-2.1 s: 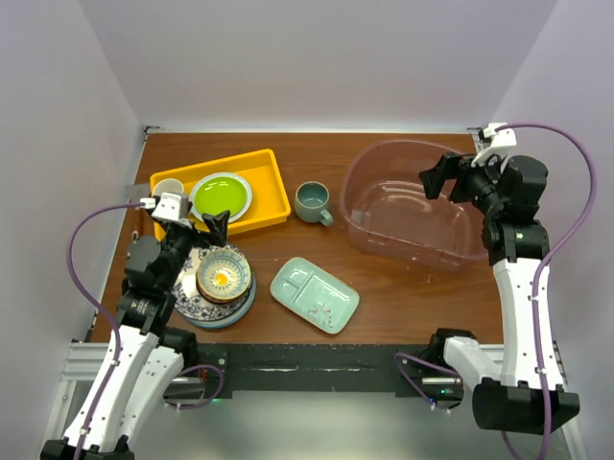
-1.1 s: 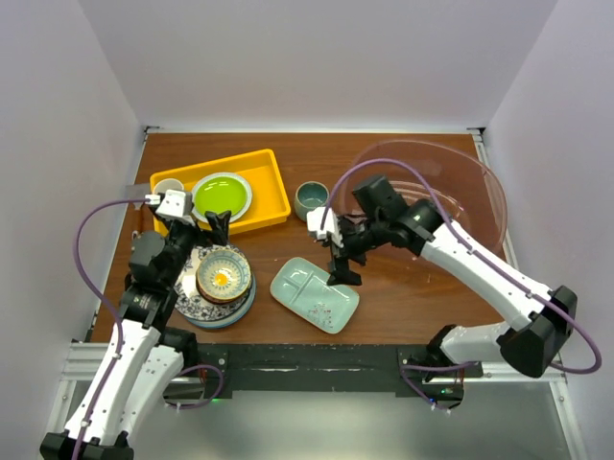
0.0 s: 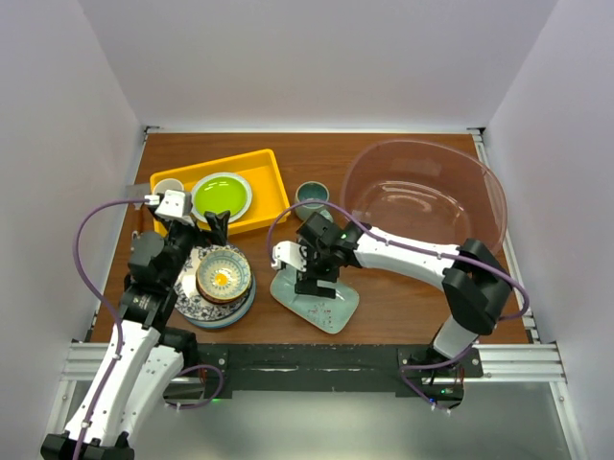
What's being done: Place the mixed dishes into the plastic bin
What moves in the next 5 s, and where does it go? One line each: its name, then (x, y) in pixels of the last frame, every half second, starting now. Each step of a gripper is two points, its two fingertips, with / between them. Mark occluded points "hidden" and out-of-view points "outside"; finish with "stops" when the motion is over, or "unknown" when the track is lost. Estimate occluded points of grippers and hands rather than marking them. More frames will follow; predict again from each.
pale green divided rectangular dish: (315, 295) (315, 295) (316, 303) (317, 311) (320, 307) (322, 302) (320, 293) (317, 279) (322, 244) (350, 202) (386, 173)
robot's right gripper: (320, 294)/(320, 262) (320, 296)/(322, 268) (316, 286)/(317, 278) (314, 289)/(315, 287) (315, 282)/(315, 280) (317, 277)/(318, 276) (316, 271)/(316, 270) (315, 255)/(315, 253) (324, 218)/(325, 216) (360, 172)/(361, 171) (404, 149)/(405, 149)

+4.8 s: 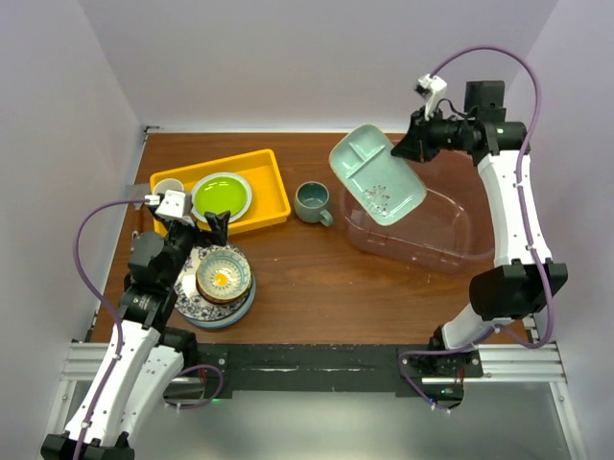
pale green divided rectangular dish: (378, 174) (406, 169) (405, 204) (400, 233) stops
robot's left gripper: (193, 204)/(228, 211) (193, 204)/(228, 211) (194, 204)/(229, 212) (194, 204)/(230, 212) (195, 204)/(230, 212) (195, 204)/(230, 212) (194, 206)/(228, 210) (186, 234)/(218, 226) (189, 267)/(214, 259) (195, 278)/(205, 275) (193, 279)/(201, 277)
robot's right gripper: (392, 151)/(393, 151) (422, 149)/(423, 149) (418, 187)/(419, 186) (404, 212)/(404, 211) (401, 218)/(412, 206) (404, 197)/(425, 177) (382, 225)/(399, 206) (384, 229)/(402, 208) stops

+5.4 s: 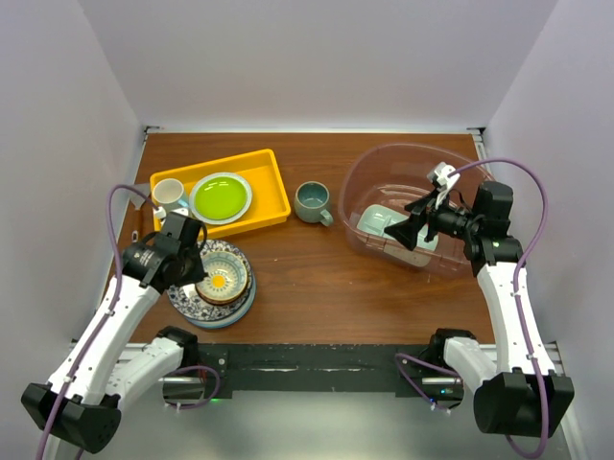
patterned bowl with yellow centre: (222, 276) (221, 270) (220, 267) (232, 254) (260, 244) (298, 247) (332, 256) (339, 248) (364, 225) (422, 174) (433, 174)
robot's left gripper: (195, 277)/(198, 276) (197, 271)/(198, 270) (196, 270)/(197, 270) (207, 257)/(208, 257) (238, 245)/(239, 245) (276, 245)/(277, 245) (309, 256)/(310, 256) (313, 251)/(315, 251) (284, 232)/(317, 239) (229, 225)/(266, 238) (230, 228)/(266, 241)
robot's right gripper: (386, 228)/(405, 207) (386, 228)/(406, 207) (386, 228)/(406, 207) (386, 228)/(406, 207) (384, 233)/(401, 210) (366, 237)/(378, 211) (343, 248)/(356, 222) (348, 232)/(348, 232) (379, 208)/(379, 208) (446, 167)/(446, 167) (453, 179)/(453, 179)

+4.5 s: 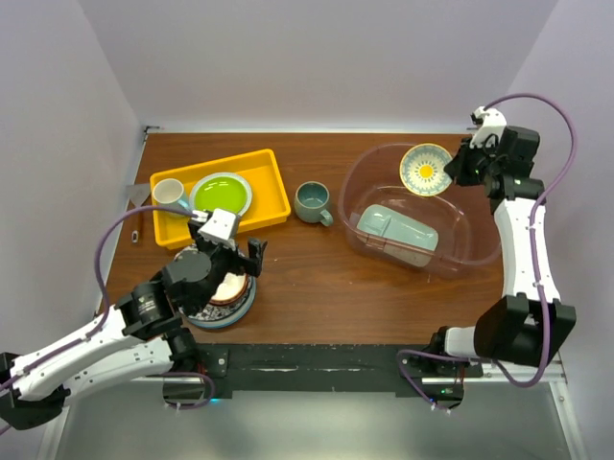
patterned bowl with yellow centre: (427, 170) (434, 174) (441, 180) (437, 193) (436, 199) stops
robot's left gripper: (229, 226)/(266, 240) (229, 227)/(265, 241) (228, 227)/(264, 240) (227, 226)/(264, 240) (227, 226)/(263, 239) (226, 226)/(262, 239) (226, 226)/(262, 239) (219, 226)/(256, 236) (212, 241)/(248, 243) (203, 262)/(241, 259) (201, 282)/(237, 279)
robot's right gripper: (447, 168)/(447, 168) (454, 179)/(454, 179) (460, 188)/(460, 188) (452, 205)/(453, 205) (444, 200)/(460, 209) (448, 172)/(477, 181) (409, 201)/(432, 188) (402, 212)/(422, 193) stops

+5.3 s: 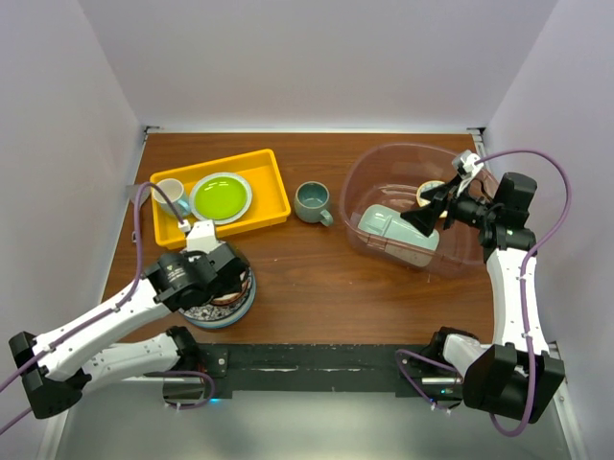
cream bowl with orange rim: (222, 280) (222, 280) (224, 278) (226, 277) (227, 271) (234, 258) (268, 243) (302, 242) (327, 242) (337, 233) (347, 228)
robot's left gripper: (198, 287)/(231, 281) (198, 292)/(220, 283) (199, 292)/(213, 286) (202, 287)/(202, 287) (201, 278)/(201, 278) (207, 261)/(207, 261) (241, 243)/(241, 243) (286, 233)/(286, 233) (303, 238)/(303, 238) (311, 230)/(311, 230) (323, 227)/(323, 227)
robot's right gripper: (402, 213)/(421, 194) (402, 213)/(421, 195) (402, 214)/(421, 195) (402, 213)/(421, 195) (402, 213)/(421, 195) (402, 213)/(421, 195) (401, 216)/(419, 197) (393, 220)/(408, 201) (375, 231)/(385, 210) (363, 233)/(373, 212) (358, 221)/(372, 208)

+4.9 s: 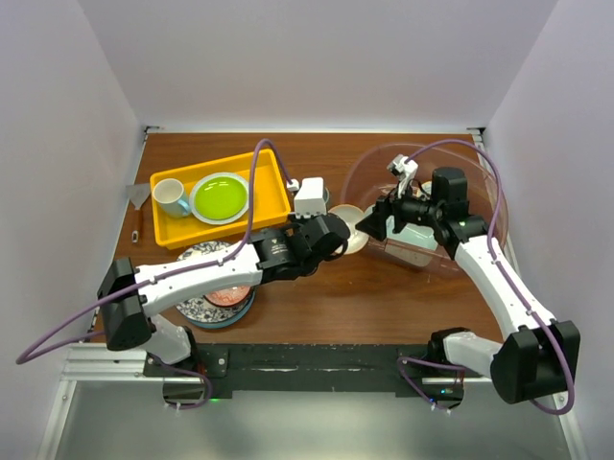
cream bowl with orange rim: (343, 229) (357, 225) (375, 221) (403, 209) (431, 193) (434, 194) stops
robot's left gripper: (321, 228)/(321, 228) (339, 220)/(339, 220) (296, 218)/(336, 231) (235, 222)/(272, 234) (219, 229)/(257, 241) (210, 225)/(248, 235) (209, 225)/(247, 234) (208, 224)/(246, 233) (209, 225)/(247, 234) (213, 222)/(251, 231) (225, 236)/(260, 238)
robot's right gripper: (356, 225)/(372, 209) (368, 212)/(368, 212) (381, 208)/(381, 208) (414, 198)/(415, 197) (450, 193)/(451, 193) (460, 193)/(461, 194) (456, 197)/(461, 198) (448, 181)/(472, 185) (416, 186)/(445, 175) (402, 212)/(424, 197) (401, 213)/(424, 198)

